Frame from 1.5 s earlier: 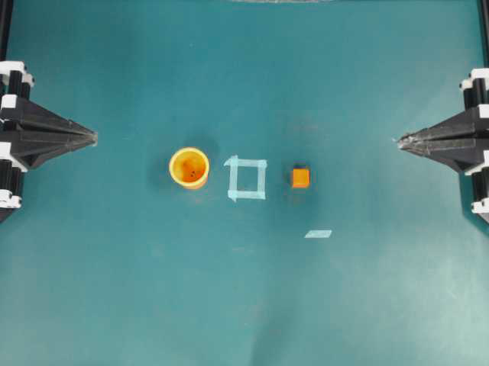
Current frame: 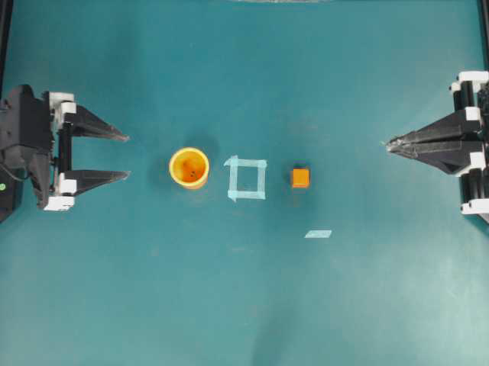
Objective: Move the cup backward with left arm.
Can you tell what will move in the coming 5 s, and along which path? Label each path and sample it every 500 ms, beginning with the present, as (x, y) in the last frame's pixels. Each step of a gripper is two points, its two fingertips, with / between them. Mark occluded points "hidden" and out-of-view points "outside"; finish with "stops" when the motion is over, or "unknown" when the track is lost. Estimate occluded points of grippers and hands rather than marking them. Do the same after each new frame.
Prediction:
orange plastic cup: (189, 169) (189, 169) (189, 169) (190, 169) (192, 169) (193, 167) (192, 142) (191, 118) (188, 89) (184, 58) (183, 32)
robot's left gripper: (127, 131)/(128, 177) (159, 144)/(160, 188) (178, 152)/(179, 198) (187, 148)/(188, 195) (196, 148)/(198, 194) (199, 153)/(200, 190) (201, 148)/(201, 186) (193, 108)/(200, 144) (191, 73)/(203, 106) (181, 40)/(198, 71) (181, 13)/(200, 41)

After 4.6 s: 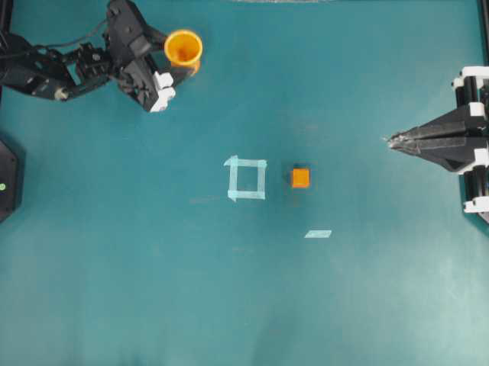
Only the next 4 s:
orange plastic cup: (183, 52) (183, 30) (180, 21) stops
robot's left gripper: (180, 33)/(198, 63) (180, 10)/(200, 39) (176, 3)/(197, 30) stops

